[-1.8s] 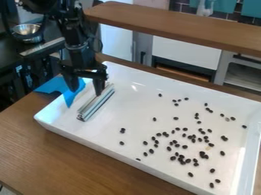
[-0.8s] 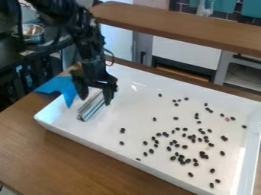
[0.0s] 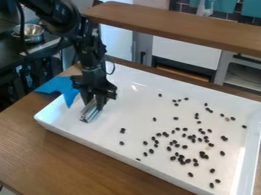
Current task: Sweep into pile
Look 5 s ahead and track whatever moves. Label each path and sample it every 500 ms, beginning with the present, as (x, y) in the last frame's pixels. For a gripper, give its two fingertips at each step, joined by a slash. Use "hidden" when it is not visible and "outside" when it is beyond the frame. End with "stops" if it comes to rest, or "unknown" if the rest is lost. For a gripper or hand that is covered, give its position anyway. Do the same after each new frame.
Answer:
silver aluminium bar: (96, 103) (98, 109) (100, 119) (110, 129) (124, 135) (139, 142) (160, 152) (190, 171) (172, 136) (144, 96) (126, 89)
black beans: (189, 140) (189, 140) (189, 140) (190, 140) (190, 141) (191, 141) (195, 145) (203, 153) (206, 156) stops
white rectangular tray: (157, 128) (157, 128) (157, 128) (157, 128) (157, 128) (157, 128) (156, 129) (154, 131) stops
black robot gripper: (87, 105)/(99, 110) (90, 112)/(102, 117) (93, 122)/(105, 127) (102, 130)/(115, 136) (117, 136)/(130, 142) (131, 142)/(145, 149) (151, 153)/(166, 160) (179, 171)/(197, 180) (162, 138)/(179, 144) (135, 98)/(151, 101) (118, 90)/(131, 93)

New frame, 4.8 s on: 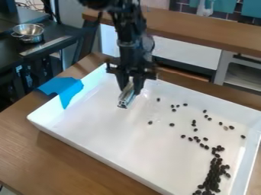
silver aluminium bar: (130, 90) (122, 91) (127, 106) (136, 109) (153, 114) (158, 113) (171, 120) (177, 123) (172, 115) (167, 107) (166, 104)
black beans: (207, 156) (207, 156) (207, 156) (207, 156) (208, 156) (209, 155) (211, 154) (213, 155) (214, 156) (216, 157) (217, 158)
black robot gripper: (123, 91)/(137, 94) (115, 91)/(127, 95) (119, 107)/(132, 112) (129, 109)/(142, 114) (146, 115)/(159, 120) (151, 114)/(164, 119) (164, 120)/(177, 126) (170, 123)/(184, 130) (165, 115)/(179, 121) (160, 108)/(175, 112) (158, 105)/(173, 109)

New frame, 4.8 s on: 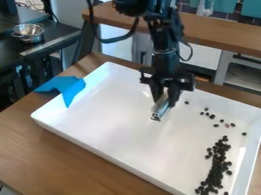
silver aluminium bar: (164, 102) (168, 107) (171, 113) (175, 116) (187, 124) (201, 134) (215, 139) (207, 129) (155, 93) (118, 100) (95, 103)
black beans: (217, 158) (217, 158) (217, 158) (217, 158) (217, 158) (219, 158) (223, 160) stops
black robot gripper: (157, 103)/(172, 107) (160, 109)/(175, 112) (164, 114)/(178, 118) (167, 118)/(182, 122) (179, 125)/(194, 131) (193, 134)/(209, 140) (206, 139)/(223, 145) (199, 129)/(216, 134) (148, 93)/(162, 97) (110, 100)/(123, 105) (88, 104)/(99, 110)

